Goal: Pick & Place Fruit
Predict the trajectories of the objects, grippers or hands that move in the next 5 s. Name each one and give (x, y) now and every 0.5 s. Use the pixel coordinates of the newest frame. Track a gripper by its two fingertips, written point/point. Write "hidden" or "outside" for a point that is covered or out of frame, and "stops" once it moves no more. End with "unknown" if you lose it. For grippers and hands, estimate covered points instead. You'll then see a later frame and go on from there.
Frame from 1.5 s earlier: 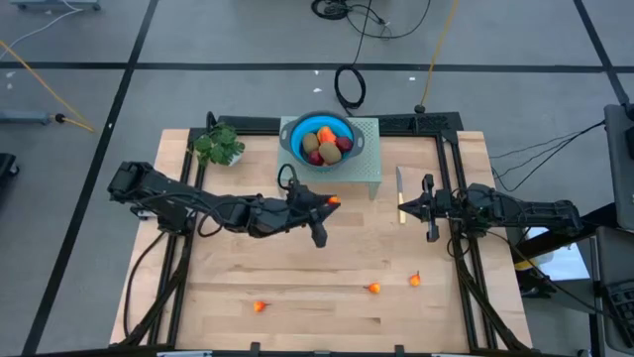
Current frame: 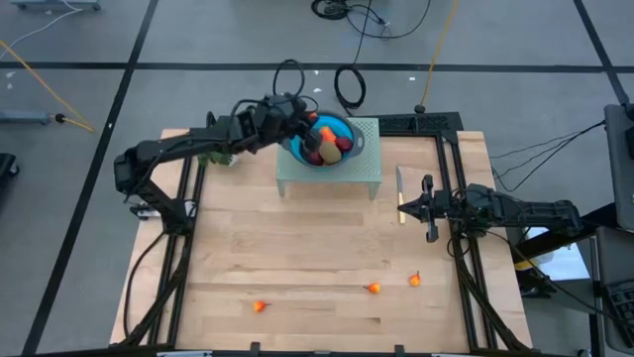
small orange pear: (312, 117) (312, 119) (312, 120) (312, 130) (308, 139) (306, 142) hidden hidden (303, 152) stops
robot's left gripper: (314, 114)/(318, 117) (314, 116)/(318, 119) (311, 114)/(315, 117) (314, 129)/(317, 132) (309, 143)/(311, 147) (306, 142)/(310, 148) (304, 141)/(311, 150) (303, 136)/(310, 146) (288, 179)/(292, 186) (283, 215)/(285, 218) (277, 247)/(278, 248)

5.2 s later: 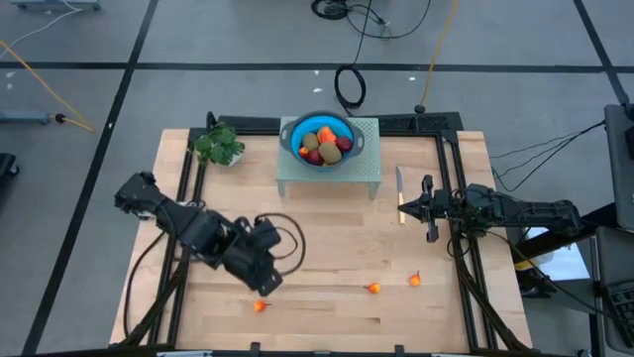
robot's left gripper: (274, 258)/(274, 258) (266, 290)/(267, 291) (262, 306)/(263, 307) (259, 303)/(264, 312) (253, 299)/(266, 321) (248, 298)/(261, 319) (246, 293)/(253, 316) (255, 291)/(260, 314) stops

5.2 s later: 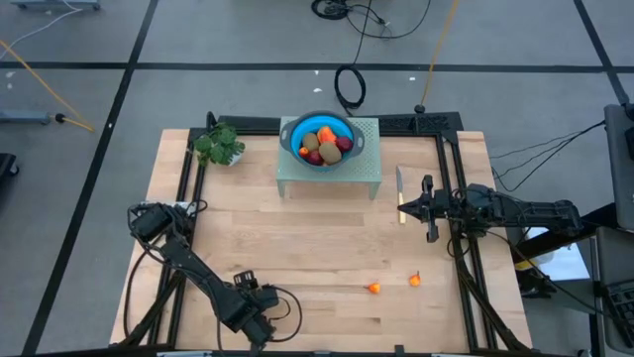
small orange pear: hidden hidden hidden hidden hidden hidden hidden (289, 274) (301, 262) (316, 253) (320, 253)
robot's left gripper: (255, 292)/(260, 314) (257, 293)/(261, 316) (258, 295)/(261, 315) (258, 302)/(259, 311) (262, 301)/(264, 308) (269, 296)/(272, 302) (269, 289)/(272, 294) (278, 282)/(281, 288) (306, 260)/(310, 264) (317, 252)/(321, 254) (327, 252)/(330, 252)

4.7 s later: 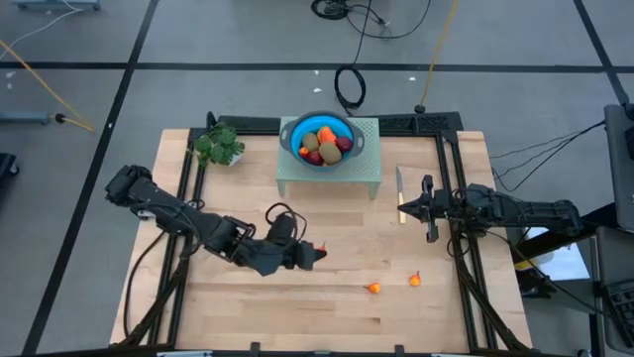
small orange pear: (320, 252) (320, 254) (321, 256) (320, 244) (317, 211) (317, 178) (313, 159) (309, 140) (307, 133) (307, 128) (306, 125)
robot's left gripper: (322, 252)/(326, 253) (327, 251)/(330, 251) (326, 256)/(329, 261) (323, 247)/(325, 254) (320, 207)/(322, 214) (318, 174)/(320, 180) (314, 155)/(316, 161) (310, 135)/(313, 141) (305, 119)/(309, 125) stops

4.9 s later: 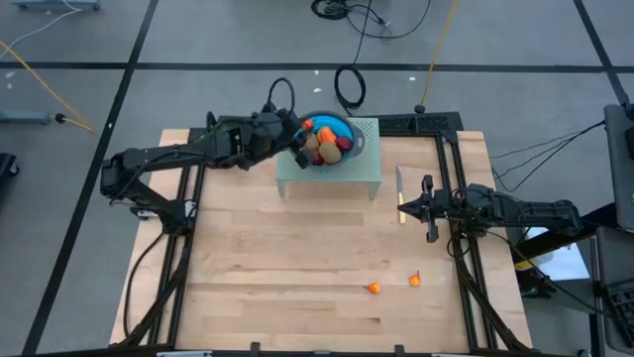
small orange pear: (306, 125) (307, 126) (307, 128) (308, 129) (309, 132) (309, 134) (308, 136) (310, 139) (308, 142) hidden hidden
robot's left gripper: (308, 120)/(313, 125) (306, 123)/(310, 128) (309, 123)/(313, 128) (309, 126)/(314, 131) (310, 132)/(315, 138) (310, 130)/(315, 136) (310, 134)/(314, 140) (309, 137)/(313, 144) (307, 140)/(311, 146) stops

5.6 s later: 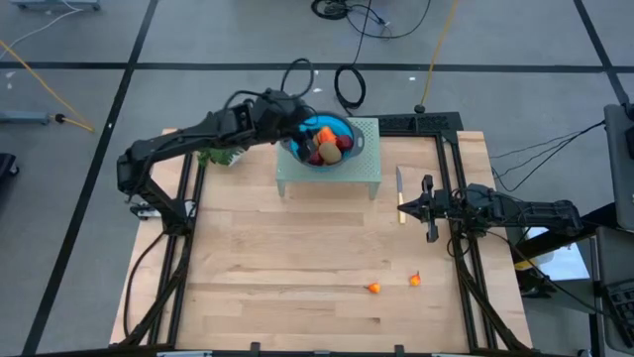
robot's left gripper: (311, 116)/(319, 129) (305, 119)/(314, 131) (306, 125)/(313, 134) (315, 151)/(315, 151) (318, 182)/(318, 182) (317, 205)/(317, 205) (297, 206)/(297, 206) (273, 205)/(273, 206) (257, 205)/(257, 206) (252, 207)/(252, 207) (251, 206)/(251, 206)
robot's right gripper: (397, 208)/(397, 208) (397, 208)/(397, 208) (397, 208)/(397, 208) (397, 208)/(397, 208) (397, 208)/(397, 208) (397, 210)/(397, 210) (397, 220)/(397, 220) (395, 219)/(395, 218) (391, 232)/(391, 232) (391, 258)/(391, 258) (398, 285)/(398, 285)

